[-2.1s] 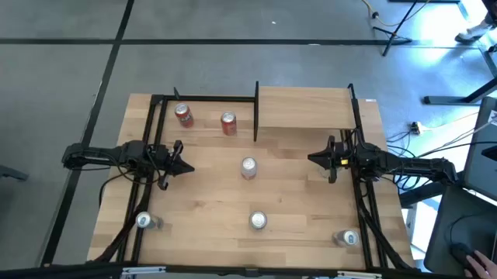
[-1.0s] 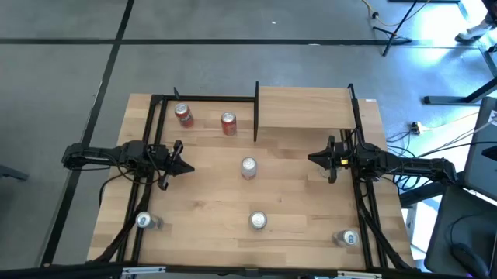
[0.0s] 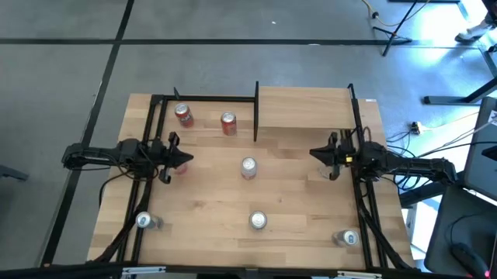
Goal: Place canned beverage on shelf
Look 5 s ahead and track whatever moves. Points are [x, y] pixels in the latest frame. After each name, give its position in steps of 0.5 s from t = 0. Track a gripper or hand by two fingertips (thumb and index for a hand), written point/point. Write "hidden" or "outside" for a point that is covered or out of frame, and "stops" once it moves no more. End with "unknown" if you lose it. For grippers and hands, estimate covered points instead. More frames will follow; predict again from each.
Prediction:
robot's left gripper: [193, 156]/[193, 156] [189, 144]/[189, 144] [191, 145]/[191, 145] [195, 144]/[195, 148] [214, 150]/[214, 160] [224, 160]/[224, 170] stops
robot's right gripper: [310, 152]/[310, 151] [302, 143]/[302, 142] [270, 146]/[270, 145] [258, 153]/[259, 150] [260, 161]/[262, 149] [259, 166]/[259, 154] [247, 168]/[247, 155] [240, 164]/[240, 149] [244, 166]/[244, 146] [247, 173]/[246, 155] [246, 172]/[245, 155]

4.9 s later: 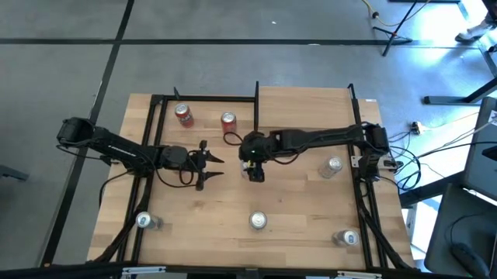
robot's right gripper: [244, 170]/[245, 154] [249, 173]/[245, 157] [246, 172]/[244, 158] [249, 164]/[255, 152] [248, 164]/[255, 149] [257, 170]/[256, 151] [256, 166]/[250, 147] [257, 166]/[250, 148] [254, 163]/[256, 149] [252, 166]/[260, 152] [263, 170]/[267, 153]

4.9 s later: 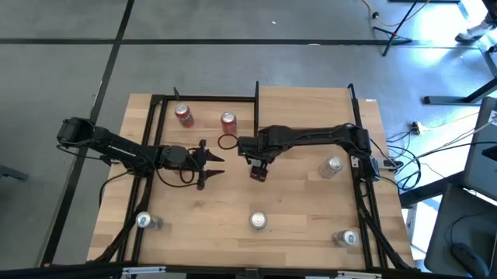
robot's right gripper: [259, 170]/[265, 154] [262, 168]/[261, 150] [260, 169]/[252, 153] [259, 168]/[254, 156] [255, 170]/[262, 157] [254, 169]/[261, 155] [251, 170]/[258, 156] [248, 174]/[255, 156] [264, 175]/[261, 157] [255, 170]/[251, 152] [253, 171]/[245, 155]

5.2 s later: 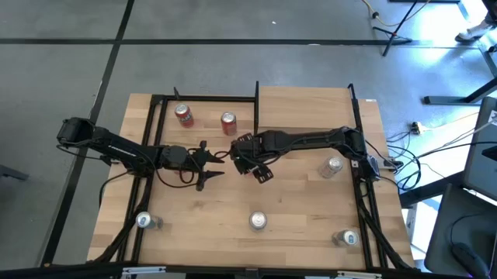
robot's left gripper: [225, 163]/[225, 172] [225, 163]/[225, 172] [225, 163]/[225, 173] [225, 163]/[225, 173] [225, 163]/[225, 172] [225, 163]/[225, 172] [227, 163]/[227, 172] [245, 162]/[247, 171] [245, 156]/[248, 164] [243, 156]/[246, 164] [231, 158]/[233, 167]
robot's right gripper: [253, 171]/[245, 156] [252, 173]/[249, 156] [254, 166]/[252, 149] [251, 171]/[249, 155] [258, 164]/[264, 154] [252, 168]/[261, 152] [268, 161]/[273, 144] [267, 155]/[273, 139] [261, 157]/[267, 141] [263, 168]/[267, 151] [260, 155]/[264, 136]

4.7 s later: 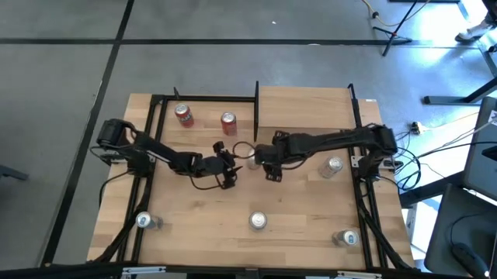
silver and pink can: [254, 159] [254, 159] [254, 159] [254, 159] [254, 159] [257, 158] [264, 148] [274, 120] [272, 98] [267, 93] [266, 93]
human hand: outside outside outside outside outside outside outside outside [309, 276]/[301, 261] [307, 274]/[297, 257] [306, 272]/[296, 251]
robot's left gripper: [239, 157]/[242, 166] [230, 159]/[232, 168] [229, 160]/[231, 169] [230, 161]/[231, 171] [230, 161]/[231, 171] [230, 162]/[231, 171] [230, 166]/[231, 176] [227, 175]/[228, 184] [224, 179]/[225, 189] stops
robot's right gripper: [269, 165]/[273, 148] [251, 152]/[257, 133] [248, 160]/[253, 139] [249, 164]/[252, 145] [252, 167]/[255, 148] [252, 165]/[253, 152] [266, 155]/[267, 140] [275, 121]/[277, 106] [275, 97]/[277, 84] [266, 95]/[268, 83] [265, 99]/[266, 81]

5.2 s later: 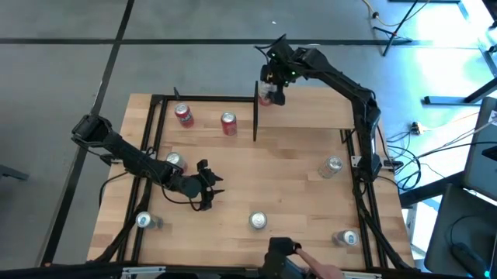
silver and pink can: [177, 164] [177, 164] [177, 164] [177, 164] [177, 164] [177, 164] [177, 164] [177, 164] [182, 169] [195, 181] [204, 185]
robot's left gripper: [223, 181]/[224, 190] [224, 181]/[225, 190] [228, 179]/[229, 189] [228, 178]/[228, 189] [218, 158]/[221, 174] [198, 150]/[205, 167] [173, 145]/[186, 160] [168, 154]/[180, 168] [174, 158]/[180, 172] [191, 173]/[194, 184] [208, 172]/[212, 184]
robot's right gripper: [266, 97]/[268, 80] [281, 107]/[284, 93] [272, 135]/[273, 119] [276, 158]/[276, 141] [269, 158]/[270, 141] [264, 158]/[264, 140] [264, 161]/[264, 143] stops

